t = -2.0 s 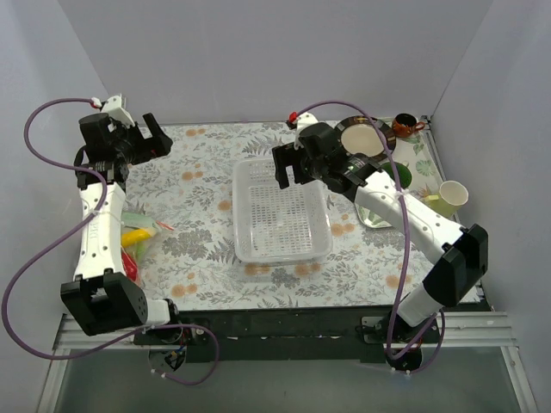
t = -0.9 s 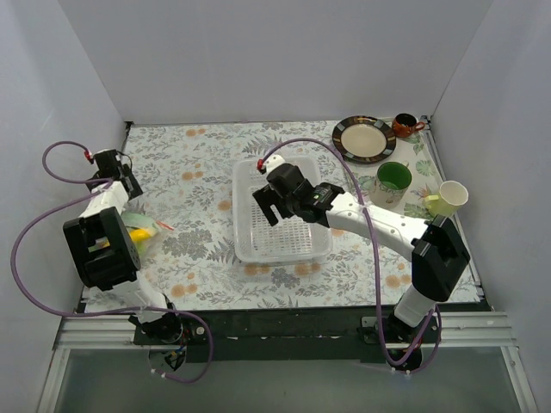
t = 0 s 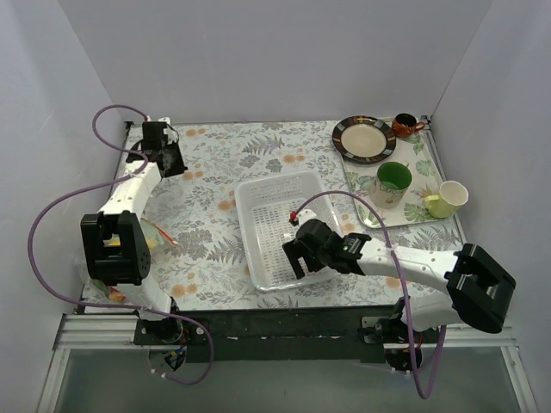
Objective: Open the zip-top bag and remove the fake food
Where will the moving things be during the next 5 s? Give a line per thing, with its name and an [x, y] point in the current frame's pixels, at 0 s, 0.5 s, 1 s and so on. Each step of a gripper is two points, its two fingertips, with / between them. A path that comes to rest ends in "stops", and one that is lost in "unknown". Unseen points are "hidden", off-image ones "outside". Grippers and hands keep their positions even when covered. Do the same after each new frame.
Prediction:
zip-top bag of fake food: [125, 255] [125, 249] [125, 247] [125, 245] [170, 226] [191, 233] [204, 239] [203, 243] [204, 252] [204, 239] [221, 207]
white plastic basket: [289, 230] [294, 237] [294, 237] [294, 237] [294, 237] [294, 237] [294, 237] [294, 237] [294, 237] [296, 235] [301, 230]
robot's left gripper: [179, 170]/[181, 169] [147, 189]/[173, 191] [133, 226]/[162, 230] [141, 223]/[150, 224] [191, 193]/[202, 195] [200, 209]/[210, 212] [205, 214]/[212, 220] [205, 217]/[211, 224] [199, 202]/[215, 223] [189, 174]/[209, 198] [191, 220]/[202, 241]
robot's right gripper: [294, 268]/[318, 254] [279, 239]/[305, 224] [276, 241]/[300, 224] [277, 243]/[301, 226] [272, 242]/[296, 225] [250, 228]/[267, 202] [228, 229]/[235, 196] [214, 235]/[213, 205] [209, 228]/[209, 228] [207, 213]/[207, 213] [229, 175]/[229, 175]

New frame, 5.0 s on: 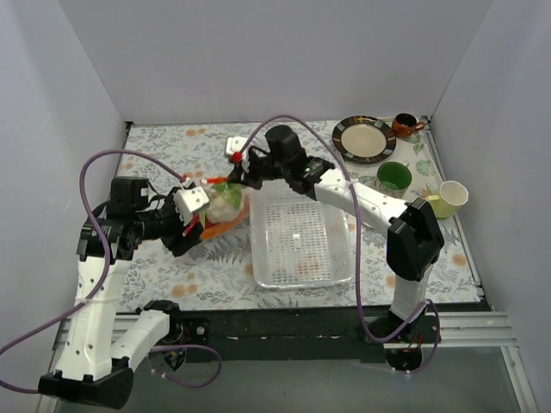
zip-top bag of fake food: [220, 207] [247, 195] [241, 201] [240, 205] [233, 206] [222, 208] [214, 213] [217, 222] [224, 214] [227, 211] [229, 208]
white plastic basket: [300, 231] [313, 223] stops
robot's left gripper: [191, 217]/[202, 238] [192, 184]/[211, 204] [193, 185]/[218, 211] [198, 181]/[214, 200] [209, 185]/[210, 187] [208, 189]/[209, 191] [209, 189]/[210, 191] [208, 200]/[209, 202] [211, 185]/[216, 195] [214, 192]/[217, 197] [218, 187]/[219, 189]
robot's right gripper: [226, 181]/[226, 181] [234, 178]/[234, 178] [231, 179]/[231, 179] [232, 180]/[232, 180] [233, 183]/[233, 181] [235, 200]/[234, 171] [215, 202]/[213, 180] [214, 197]/[214, 197] [214, 191]/[214, 191] [216, 189]/[216, 189] [221, 188]/[221, 188]

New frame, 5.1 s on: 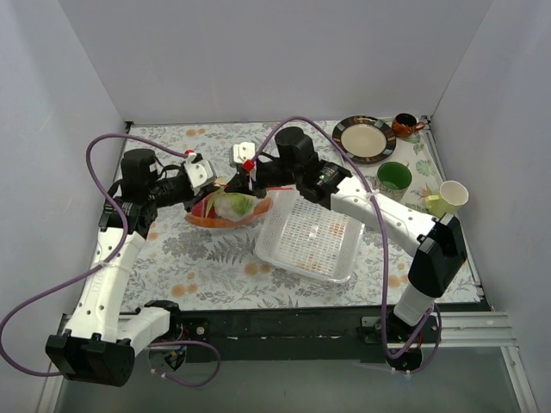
zip-top bag of fake food: [230, 206] [220, 224] [221, 219] [220, 222] [219, 221] [219, 224] [220, 225] [216, 216] [211, 207] [207, 202] [202, 196]
robot's left gripper: [219, 184]/[220, 186] [214, 196]/[214, 198] [213, 196]/[214, 198] [213, 194]/[214, 196] [212, 194]/[213, 196] [213, 198]/[213, 200] [213, 199]/[213, 201] [211, 198]/[212, 200] [207, 179]/[208, 181] [199, 173]/[199, 175] [181, 164]/[181, 166]
robot's right gripper: [223, 190]/[223, 190] [221, 198]/[220, 161] [214, 194]/[213, 175] [214, 199]/[211, 178] [216, 202]/[214, 187] [212, 198]/[211, 185] [211, 197]/[210, 189] [211, 195]/[210, 193] [228, 184]/[228, 182] [257, 188]/[257, 186] [264, 191]/[264, 189]

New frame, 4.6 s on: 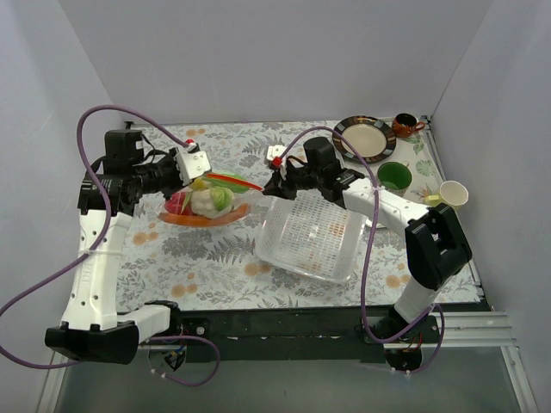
zip-top bag of fake food: [208, 200] [200, 195] [200, 214] [201, 222] [201, 222] [200, 223] [196, 225] [184, 230] [180, 230] [184, 229] [186, 229]
robot's left gripper: [196, 173]/[197, 175] [180, 164]/[181, 166] [192, 195]/[193, 197] [194, 205]/[195, 207] [194, 206]/[195, 208] [194, 207]/[194, 209] [195, 209]/[195, 210] [196, 210]/[197, 212] stops
robot's right gripper: [263, 191]/[263, 189] [263, 194]/[266, 183] [241, 185]/[249, 157] [233, 202]/[233, 202] [225, 220]/[226, 217] [219, 227]/[224, 203] [215, 228]/[221, 206] [210, 232]/[215, 216] [213, 235]/[213, 235] [206, 247]/[209, 225] [190, 241]/[192, 218]

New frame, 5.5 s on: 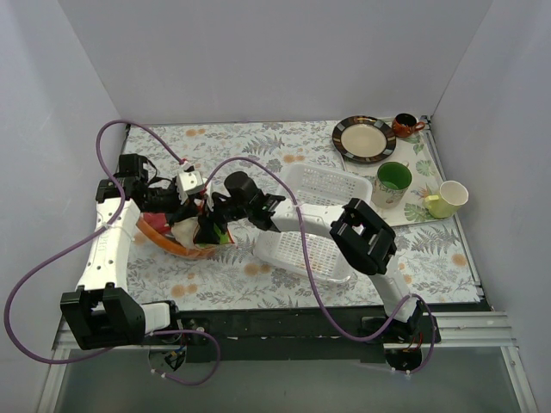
zip-top bag of fake food: [184, 231] [195, 235] [208, 227] [222, 209] [219, 200] [211, 204] [211, 207] [213, 207] [215, 207] stops
robot's left gripper: [201, 211]/[202, 213] [201, 209]/[201, 210] [204, 208]/[204, 210] [191, 186]/[204, 214] [164, 181]/[180, 193] [181, 191]/[190, 203] [173, 199]/[184, 209] [190, 210]/[198, 226] [194, 209]/[200, 222] [195, 214]/[197, 219] [193, 220]/[195, 224]
robot's right gripper: [194, 241]/[196, 223] [206, 234]/[206, 231] [219, 226]/[220, 221] [228, 198]/[230, 193] [211, 188]/[212, 183] [210, 202]/[212, 197] [214, 202]/[216, 197] [215, 202]/[216, 197] [214, 205]/[215, 201] [215, 207]/[218, 197] [218, 211]/[221, 198]

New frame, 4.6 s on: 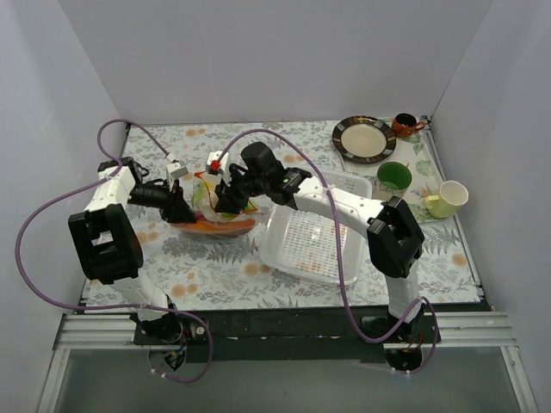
zip-top bag of fake food: [216, 208] [219, 209] [213, 211] [213, 212] [211, 214] [210, 220] [207, 228] [207, 232] stops
robot's left gripper: [194, 215]/[196, 220] [192, 220]/[195, 225] [190, 221]/[193, 227] [192, 231]/[195, 237] [185, 237]/[189, 244] [166, 194]/[171, 200] [160, 198]/[172, 213] [139, 203]/[159, 218] [151, 238]/[166, 245] [166, 240]/[181, 244] [170, 233]/[173, 234]
robot's right gripper: [215, 208]/[218, 198] [220, 211]/[224, 195] [220, 206]/[223, 192] [232, 165]/[239, 155] [213, 172]/[223, 160] [235, 210]/[243, 200] [240, 232]/[248, 223] [232, 241]/[246, 215] [252, 235]/[265, 217] [253, 221]/[272, 202] [251, 221]/[267, 205]

